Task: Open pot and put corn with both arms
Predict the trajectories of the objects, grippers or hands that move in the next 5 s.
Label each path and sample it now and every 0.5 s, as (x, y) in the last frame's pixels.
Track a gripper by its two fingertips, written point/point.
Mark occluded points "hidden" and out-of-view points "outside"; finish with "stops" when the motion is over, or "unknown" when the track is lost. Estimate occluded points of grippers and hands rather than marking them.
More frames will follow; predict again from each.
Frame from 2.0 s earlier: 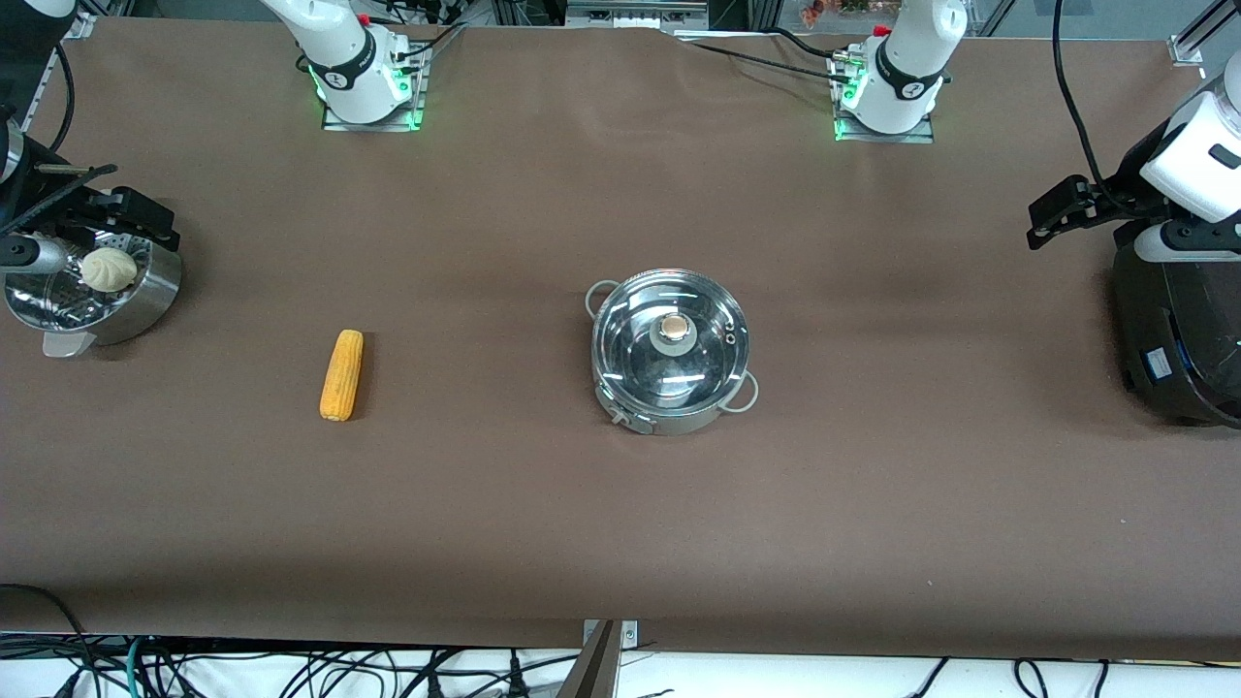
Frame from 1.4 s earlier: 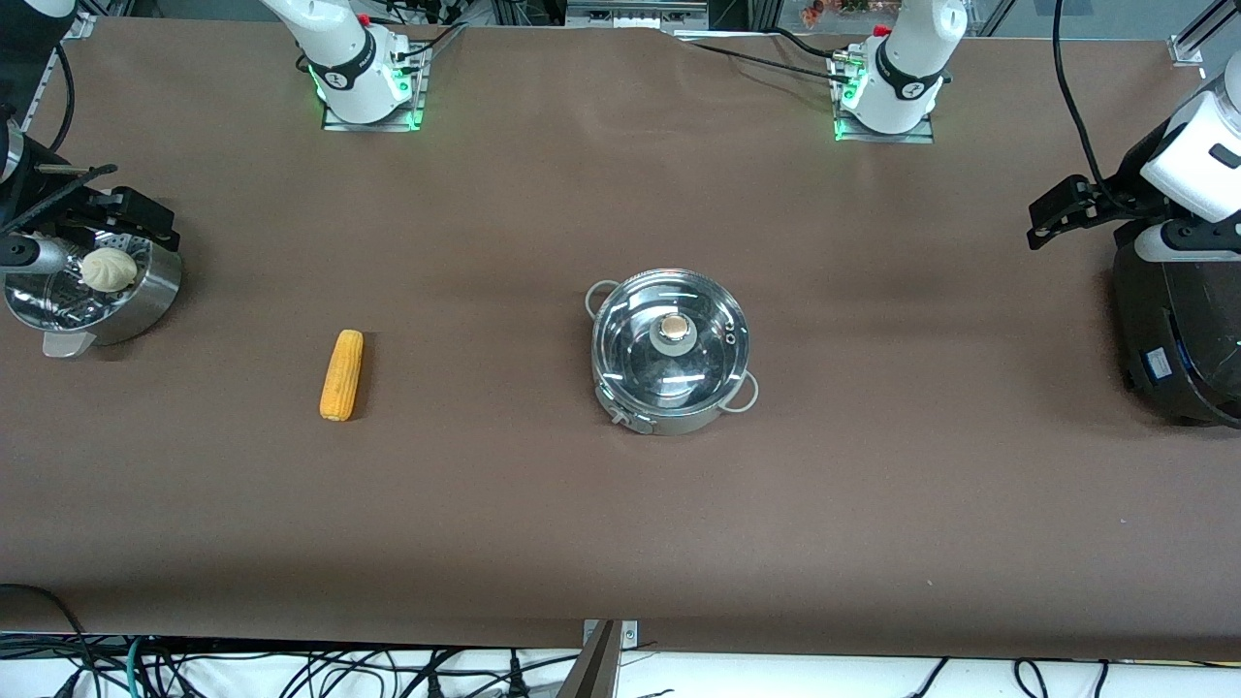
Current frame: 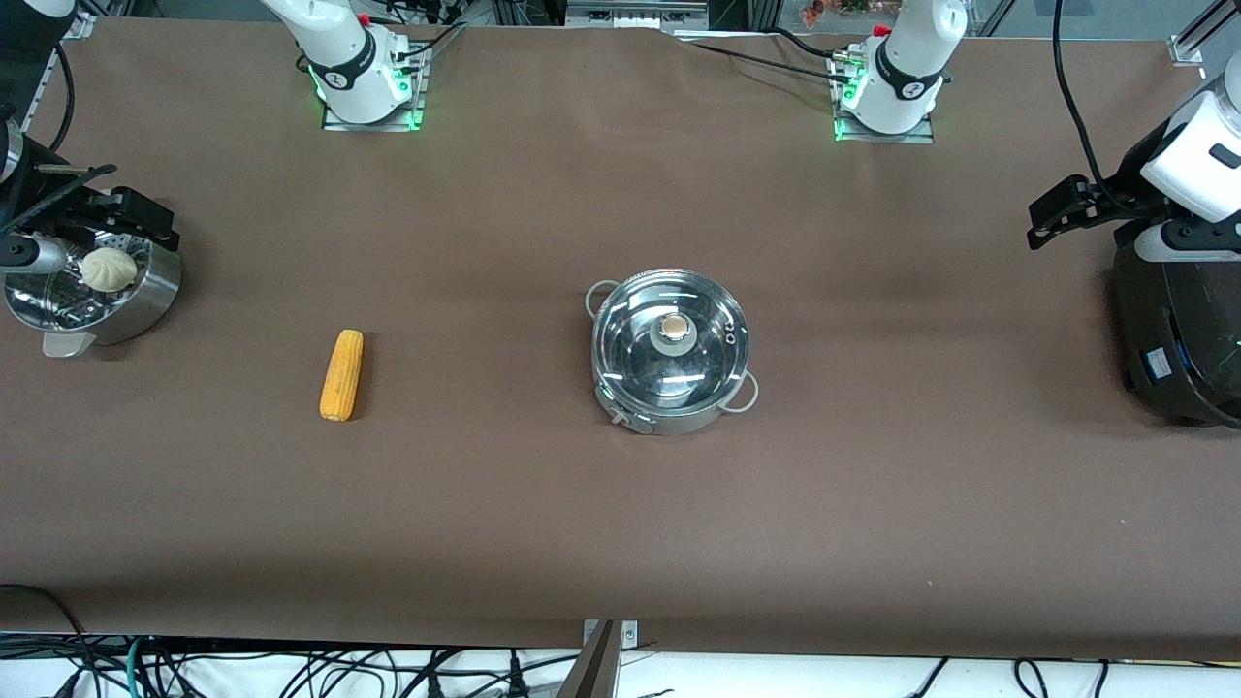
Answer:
robot's left gripper: (1033, 241)/(1114, 240) (1032, 239)/(1113, 239) (963, 232)/(1041, 239) (835, 234)/(905, 256) (722, 288)/(783, 316) (655, 320)/(712, 341) (648, 324)/(703, 344) (641, 322)/(695, 343) (641, 315)/(695, 336) (646, 317)/(696, 337) (658, 323)/(686, 334)
robot's right gripper: (95, 243)/(173, 244) (99, 247)/(175, 249) (112, 269)/(185, 271) (133, 297)/(204, 299) (165, 320)/(231, 323) (201, 347)/(264, 350) (260, 363)/(317, 367) (282, 372)/(335, 376) (301, 381)/(351, 386) (308, 378)/(357, 383) (319, 374)/(367, 377)

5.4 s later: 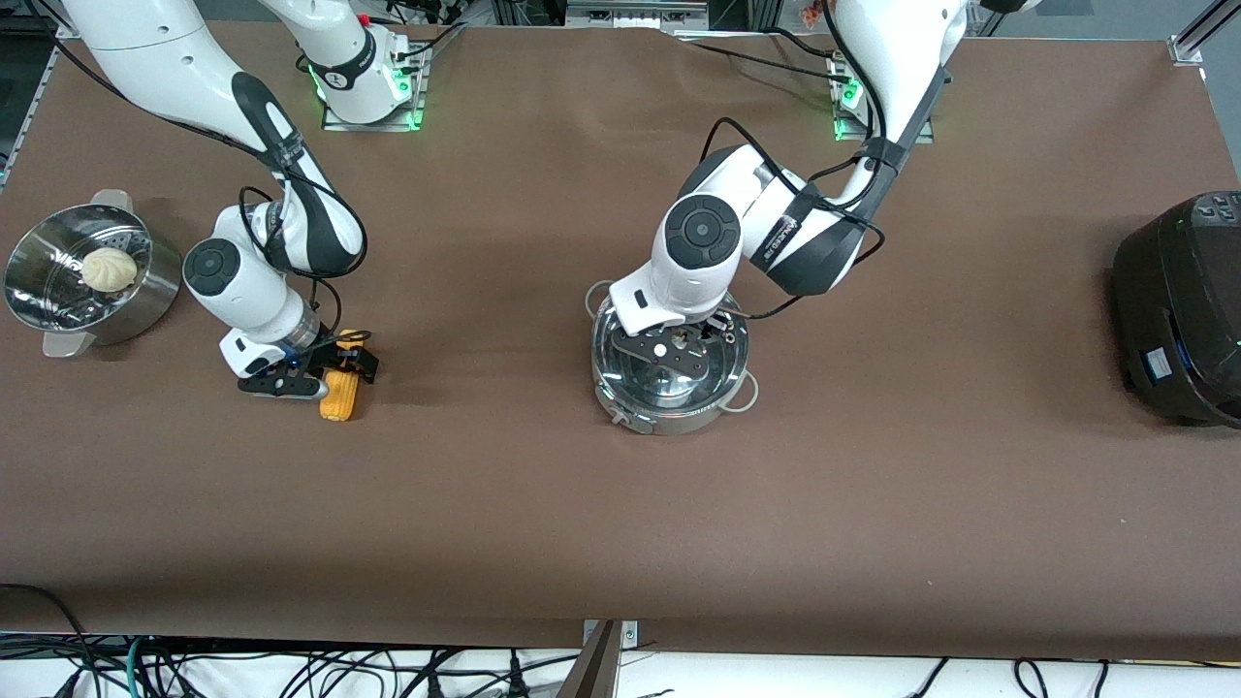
yellow corn cob: (341, 374) (343, 376) (347, 376) (332, 350) (316, 324) (399, 312) (499, 303) (588, 299) (632, 311) (647, 327) (661, 342)
glass pot lid with knob: (671, 341) (685, 323) (789, 306) (886, 318) (984, 330) (981, 349) (960, 370) (944, 387) stops
robot's left gripper: (658, 321)/(687, 333) (672, 300)/(702, 312) (773, 284)/(810, 292) (905, 269)/(945, 272) (998, 309)/(1035, 312) (975, 364)/(1008, 366) (948, 374)/(978, 376) (943, 376)/(970, 378) (940, 379)/(969, 381) (936, 383)/(988, 387) (960, 361)/(1023, 368)
robot's right gripper: (320, 375)/(368, 378) (327, 378)/(367, 380) (337, 381)/(359, 382) (322, 373)/(343, 373) (303, 330)/(324, 330) (388, 311)/(410, 313) (505, 301)/(527, 301) (576, 293)/(598, 293) (622, 302)/(644, 302) (636, 323)/(657, 323) (654, 341)/(674, 341)

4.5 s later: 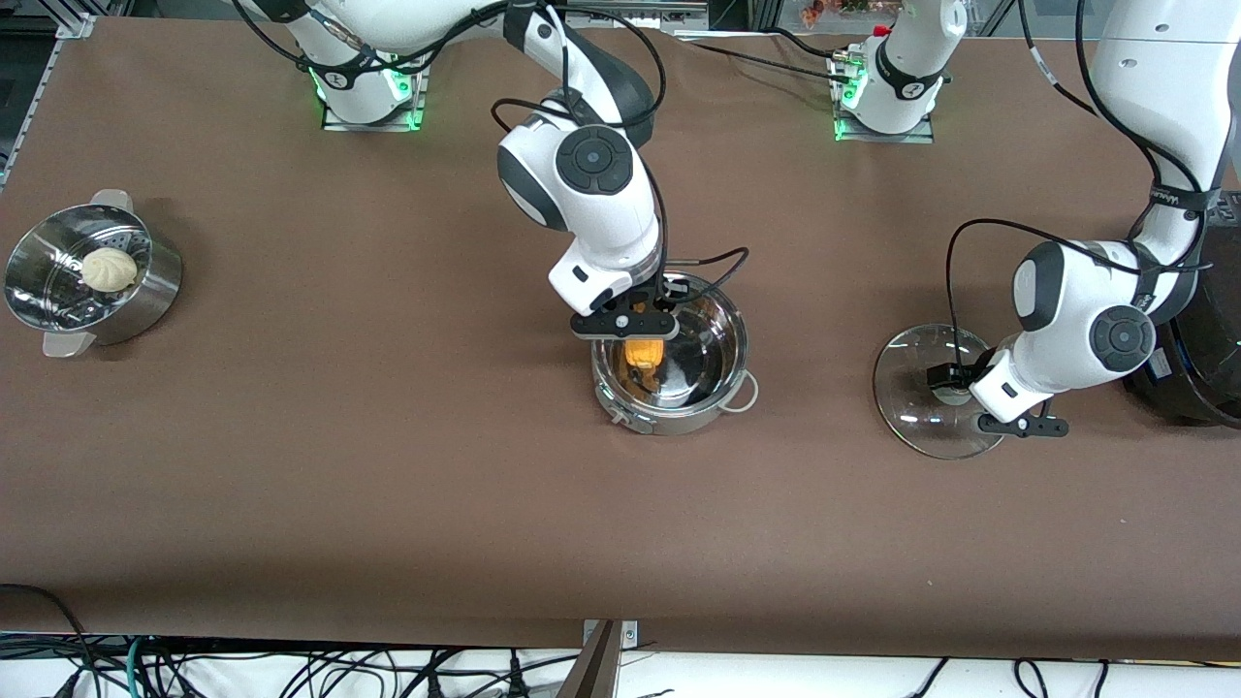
yellow corn cob: (646, 326) (661, 341) (663, 357) stops
robot's left gripper: (935, 383)/(987, 387) (955, 364)/(1017, 371) (1016, 281)/(1094, 289) (1066, 246)/(1146, 250) (1034, 254)/(1110, 259) (1034, 248)/(1112, 250) (1040, 246)/(1121, 247) stops
robot's right gripper: (635, 321)/(656, 321) (653, 340)/(673, 340) (653, 359)/(673, 359) (655, 364)/(675, 364) (645, 362)/(688, 361) (632, 358)/(689, 357) (616, 352)/(676, 352) (536, 368)/(601, 368) (448, 379)/(517, 386) (382, 392)/(454, 397) (249, 377)/(325, 384)

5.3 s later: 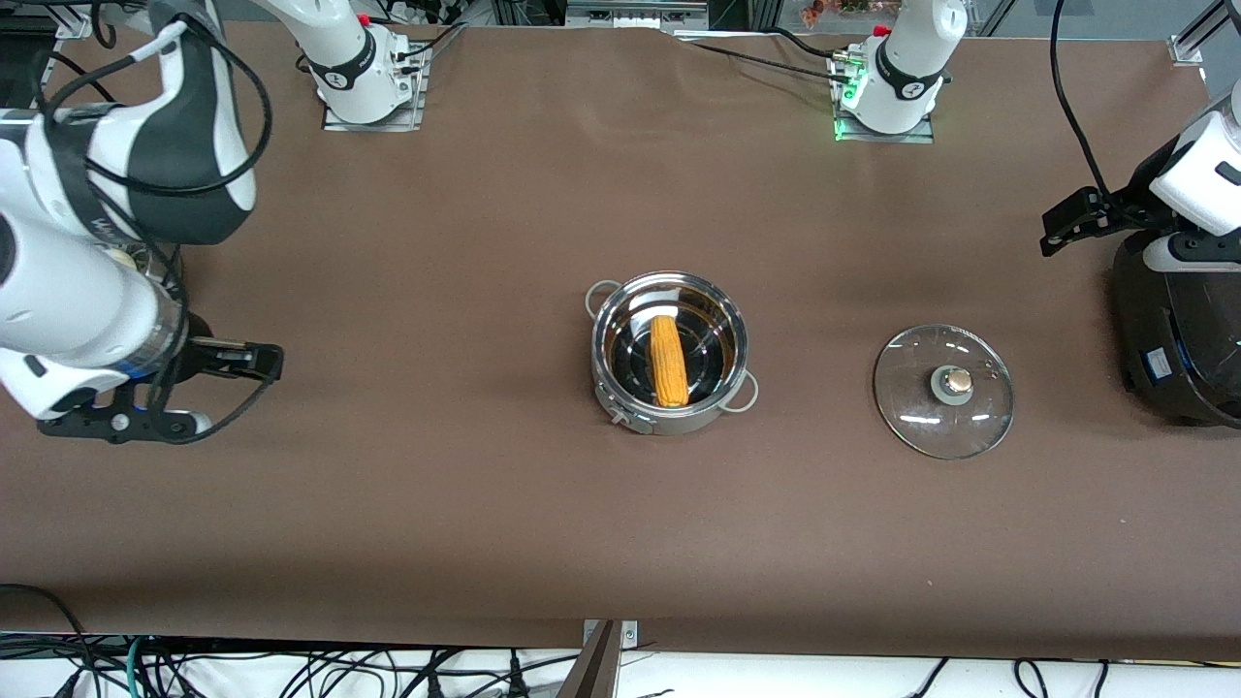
robot's right gripper: (186, 369)/(266, 375) (109, 370)/(182, 374) (72, 328)/(143, 335) (82, 266)/(146, 276) (92, 253)/(156, 262) (94, 241)/(160, 248) (107, 245)/(177, 248) (122, 247)/(195, 246) (98, 261)/(176, 260) (94, 268)/(173, 268) (101, 270)/(179, 272)

